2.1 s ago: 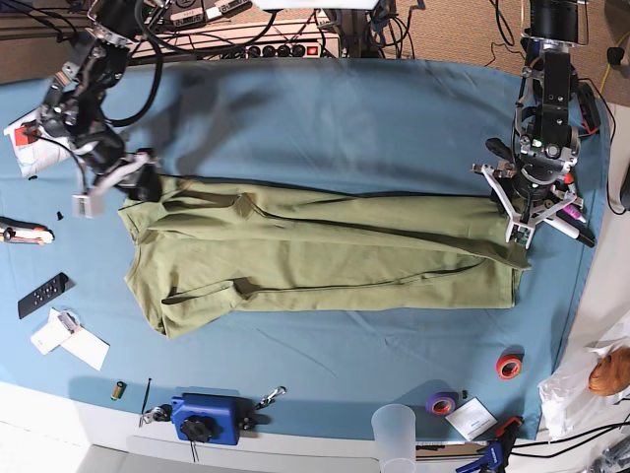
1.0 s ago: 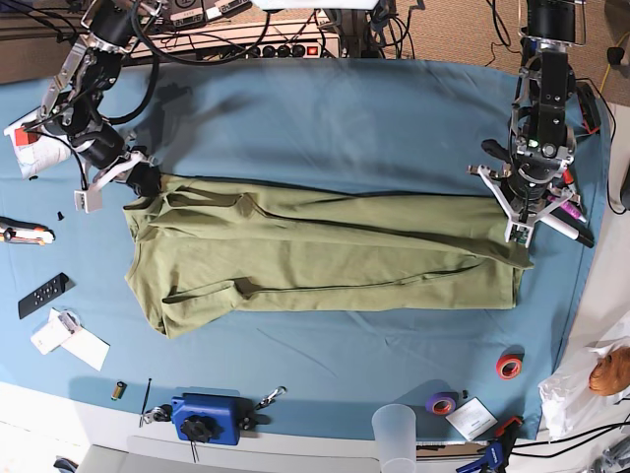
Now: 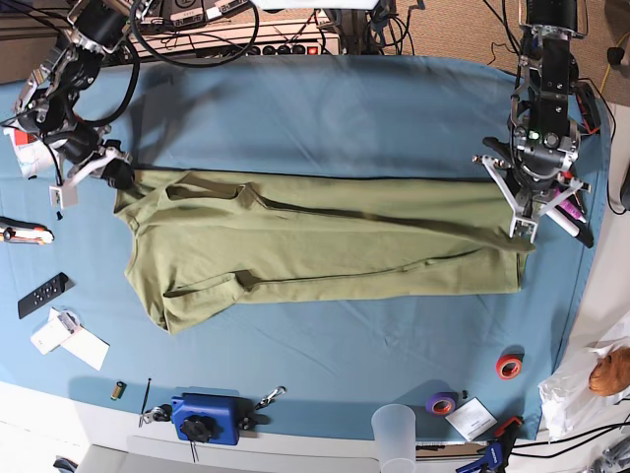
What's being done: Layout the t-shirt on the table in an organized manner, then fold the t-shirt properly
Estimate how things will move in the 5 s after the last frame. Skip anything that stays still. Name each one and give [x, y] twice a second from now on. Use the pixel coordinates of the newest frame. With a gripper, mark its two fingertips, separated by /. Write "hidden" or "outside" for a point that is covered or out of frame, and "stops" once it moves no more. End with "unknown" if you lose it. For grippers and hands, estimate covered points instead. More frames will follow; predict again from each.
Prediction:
robot's left gripper: [526, 205]/[524, 204] [528, 191]/[526, 191] [529, 194]/[528, 194] [571, 205]/[549, 204] [507, 247]/[485, 237] [519, 264]/[498, 257] [590, 273]/[569, 266] [590, 273]/[569, 267] [589, 276]/[569, 269] [588, 276]/[568, 269] [533, 273]/[512, 267]
robot's right gripper: [134, 176]/[133, 176] [136, 167]/[134, 167] [135, 175]/[133, 175] [142, 165]/[133, 164] [114, 181]/[104, 180] [115, 251]/[103, 251] [180, 286]/[166, 295] [219, 261]/[208, 273] [229, 256]/[218, 267] [245, 277]/[234, 288] [226, 286]/[226, 286]

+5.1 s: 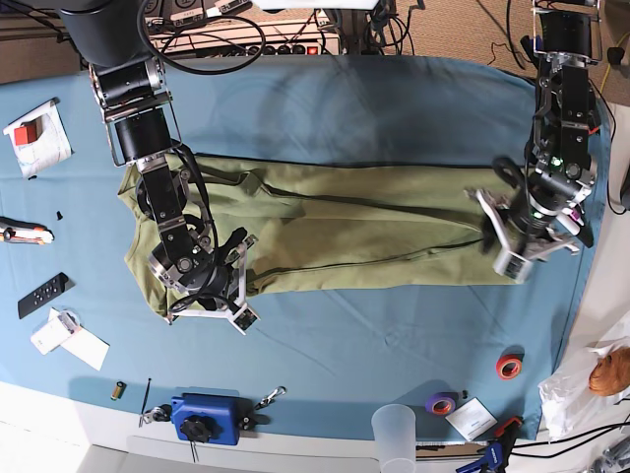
robot's left gripper: [512, 270]/[491, 261] [484, 262]/[468, 248] [491, 262]/[475, 251] [491, 278]/[490, 277] [491, 288]/[490, 287] [488, 287]/[487, 287] [488, 286]/[487, 286] [488, 287]/[487, 286] [488, 286]/[487, 286] [483, 285]/[482, 284] [483, 285]/[481, 284]
robot's right gripper: [226, 286]/[226, 287] [224, 285]/[224, 285] [223, 276]/[219, 280] [207, 287]/[204, 289] [151, 294]/[148, 295] [155, 294]/[136, 295] [159, 288]/[143, 285] [171, 277]/[154, 276] [191, 265]/[175, 263] [187, 275]/[174, 274] [180, 274]/[180, 274]

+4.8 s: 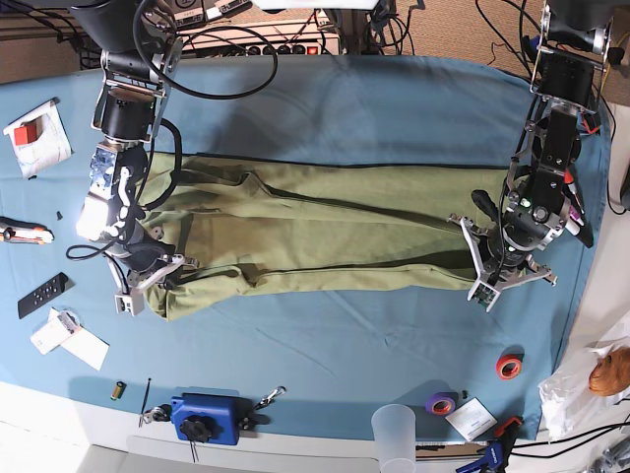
olive green t-shirt: [309, 230] [310, 230] [313, 229] [317, 223] [319, 216] stops
robot's left gripper: [483, 285]/[481, 284] [485, 280]/[483, 280] [483, 277]/[481, 277] [496, 273]/[495, 272] [496, 246]/[494, 245] [504, 242]/[493, 235] [530, 261]/[506, 251] [534, 280]/[511, 270] [547, 258]/[526, 259] [534, 231]/[514, 232] [505, 232]/[501, 232]
robot's right gripper: [181, 277]/[178, 277] [173, 289]/[172, 289] [172, 260]/[171, 260] [163, 240]/[162, 240] [155, 200]/[154, 200] [160, 180]/[159, 180] [182, 173]/[169, 175] stops

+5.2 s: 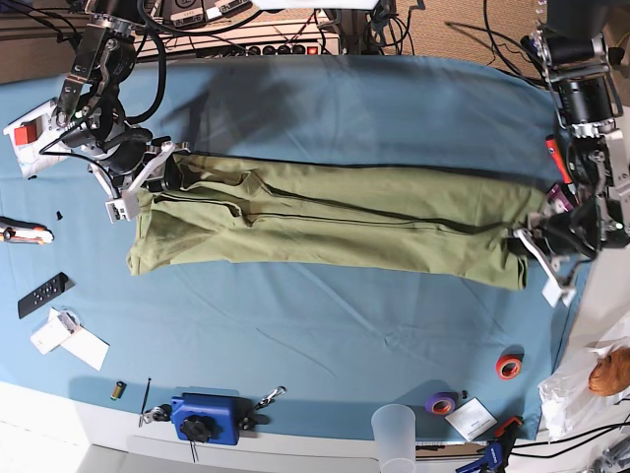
olive green t-shirt: [324, 218] [317, 218] [292, 219] [271, 218] [269, 216] stops
robot's left gripper: [515, 251]/[511, 251] [493, 247]/[489, 246] [398, 246]/[394, 243] [300, 251]/[296, 248] [283, 251]/[279, 248] [289, 264]/[262, 242] [380, 276]/[352, 260] [380, 265]/[352, 250] stops
robot's right gripper: [181, 175]/[168, 177] [181, 177]/[168, 179] [181, 177]/[168, 179] [181, 177]/[168, 179] [181, 177]/[168, 180] [181, 182]/[168, 185] [103, 216]/[88, 218] [105, 192]/[77, 188] [148, 190]/[131, 182] [167, 204]/[149, 197] [191, 213]/[181, 210]

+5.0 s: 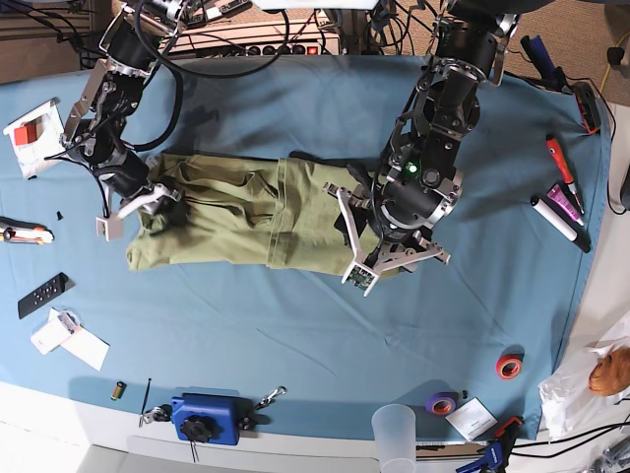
olive green t-shirt: [273, 213] [231, 215] [203, 219] [228, 226] [249, 230] [255, 222] [255, 221] [266, 220] [267, 218] [264, 217] [262, 215]
robot's left gripper: [380, 265]/[352, 250] [366, 243]/[339, 229] [378, 245]/[351, 232] [467, 237]/[441, 230] [464, 238]/[438, 231] [465, 238]/[438, 231] [443, 232]/[418, 221] [423, 233]/[399, 219] [364, 224]/[340, 211] [321, 236]/[294, 223] [342, 233]/[314, 225]
robot's right gripper: [191, 213]/[181, 210] [106, 229]/[103, 228] [136, 243]/[131, 243] [247, 237]/[243, 239] [303, 208]/[284, 219] [322, 217]/[303, 233] [212, 226]/[193, 231] [268, 190]/[255, 195] [196, 244]/[178, 250] [142, 220]/[123, 221] [146, 220]/[127, 222]

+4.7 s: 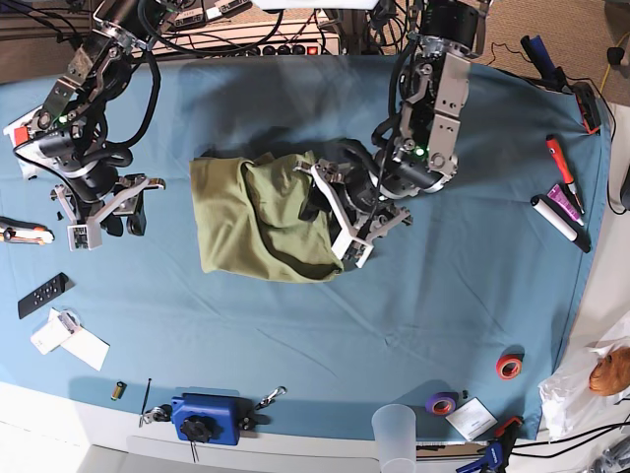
olive green t-shirt: [264, 217] [261, 214] [260, 215] [259, 216] [258, 218] [260, 223] [253, 226] [241, 228] stops
robot's left gripper: [333, 235]/[305, 223] [326, 213]/[300, 207] [304, 218]/[284, 214] [289, 213]/[283, 212] [298, 226]/[293, 223] [295, 270]/[291, 265] [290, 279]/[286, 274] [248, 295]/[244, 290] [243, 328]/[227, 304] [265, 360]/[263, 359] [296, 330]/[295, 330]
robot's right gripper: [147, 222]/[128, 223] [142, 220]/[123, 221] [149, 204]/[131, 204] [171, 190]/[155, 191] [205, 177]/[190, 180] [279, 159]/[265, 168] [287, 135]/[274, 144] [307, 108]/[297, 117] [306, 114]/[295, 123] [225, 191]/[221, 193] [221, 215]/[220, 215]

